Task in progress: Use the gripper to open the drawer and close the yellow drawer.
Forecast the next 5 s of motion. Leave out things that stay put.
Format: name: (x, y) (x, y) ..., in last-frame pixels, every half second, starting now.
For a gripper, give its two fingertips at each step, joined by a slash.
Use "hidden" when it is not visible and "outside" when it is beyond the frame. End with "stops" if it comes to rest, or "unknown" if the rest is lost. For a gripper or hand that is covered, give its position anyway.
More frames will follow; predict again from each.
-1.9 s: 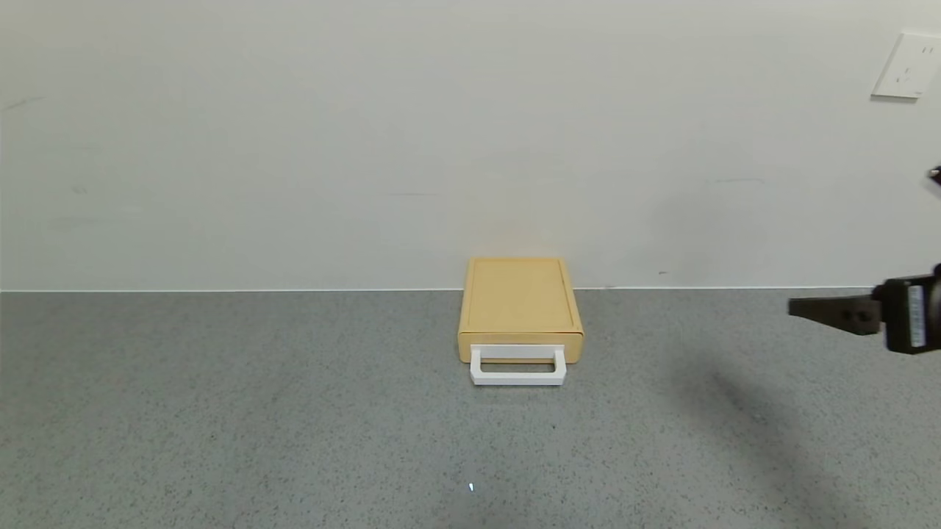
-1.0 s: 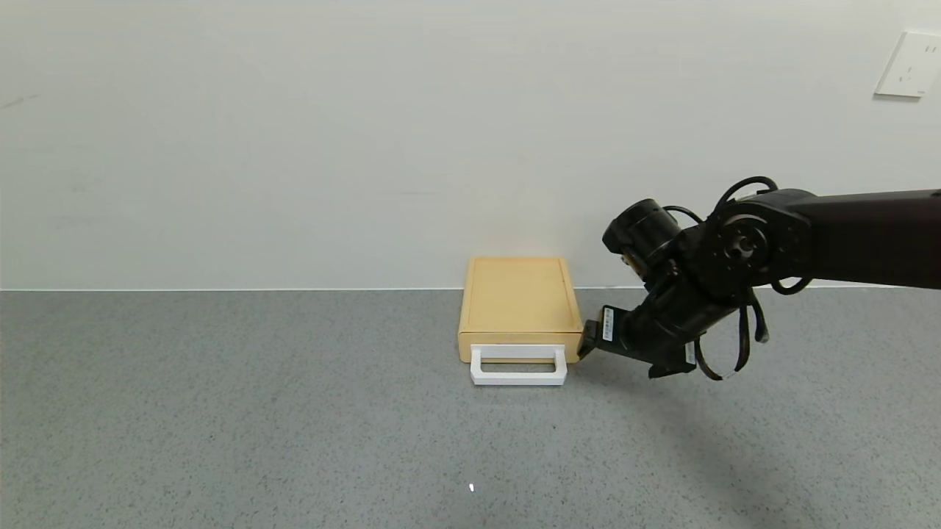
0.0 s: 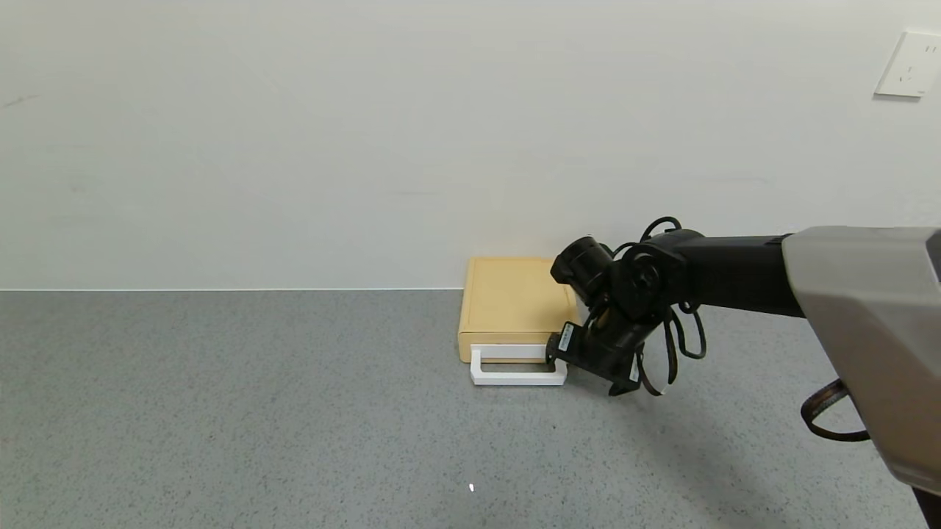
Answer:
yellow drawer with white handle: (520, 332) (520, 332) (520, 332) (520, 337) (519, 342) (519, 353) (520, 367) (523, 383) (525, 395) (528, 405) (529, 413)
robot's right gripper: (553, 366)/(614, 392) (549, 368)/(609, 393) (546, 373)/(605, 398) (547, 385)/(608, 408) (547, 395)/(610, 417) (549, 415)/(615, 436) (553, 434)/(623, 454) (559, 452)/(634, 470) (561, 466)/(639, 484) (568, 482)/(649, 498) (573, 489)/(656, 504)

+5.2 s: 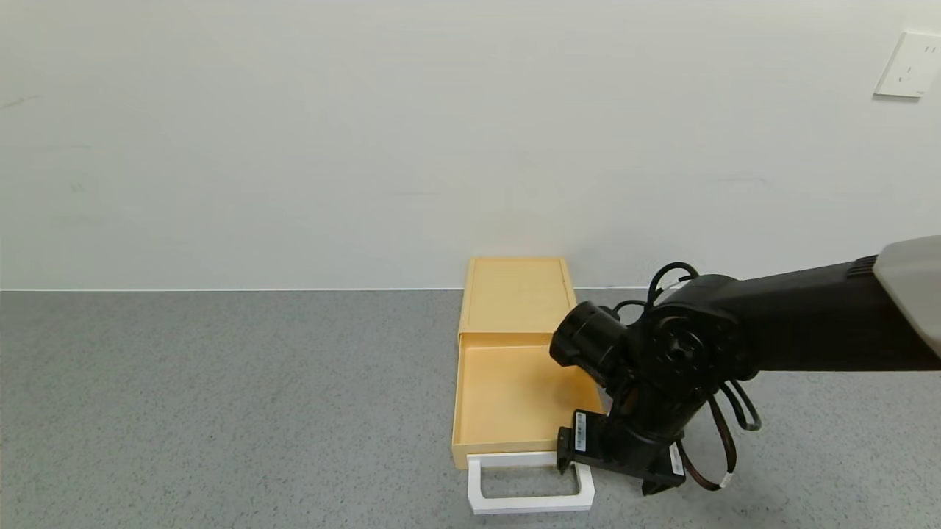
robot's right gripper: (567, 469)/(649, 487) (581, 420)/(666, 433) (650, 334)/(712, 343) (696, 338)/(743, 327) (703, 344)/(750, 333) (699, 331)/(746, 320) (636, 373)/(696, 346) (518, 449)/(593, 413) (447, 490)/(532, 457) (438, 519)/(518, 480) (438, 514)/(515, 477)

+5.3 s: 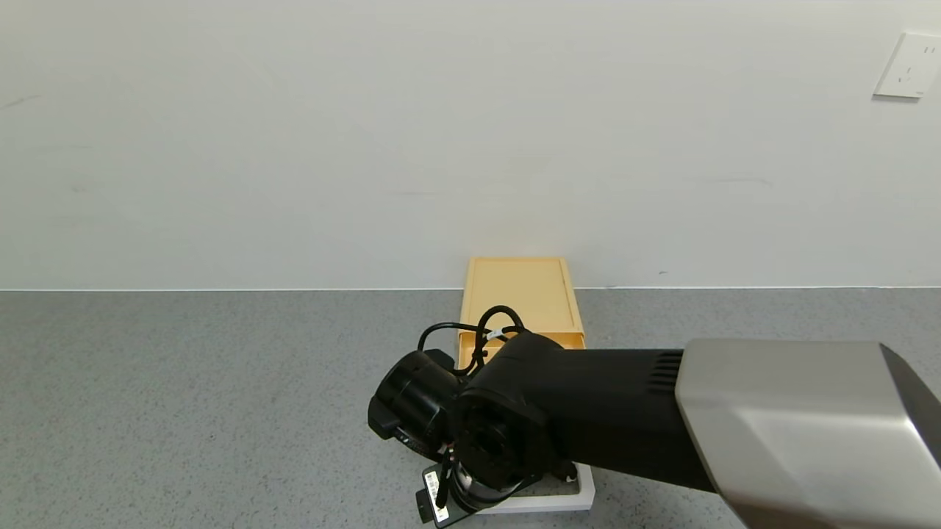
yellow drawer with white handle: (529, 413) (529, 412) (522, 401) (521, 390) (523, 381) (522, 369) (522, 357) (521, 344) (520, 335) stops
robot's right gripper: (443, 506)/(518, 471) (442, 495)/(516, 462) (444, 474)/(515, 442) (453, 463)/(520, 430) (459, 450)/(524, 418) (458, 433)/(521, 403) (463, 416)/(522, 386) (467, 391)/(523, 363) (469, 373)/(524, 348) stops

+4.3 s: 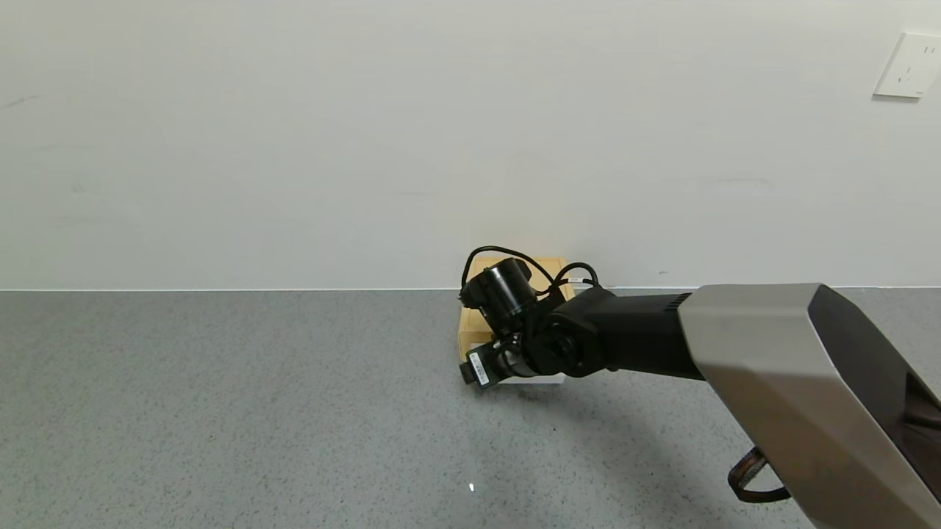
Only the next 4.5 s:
robot's right gripper: (471, 370)/(525, 346) (471, 370)/(525, 345) (479, 356)/(538, 328) (569, 287)/(635, 267) (710, 276)/(780, 262) (932, 300)/outside outside outside outside outside

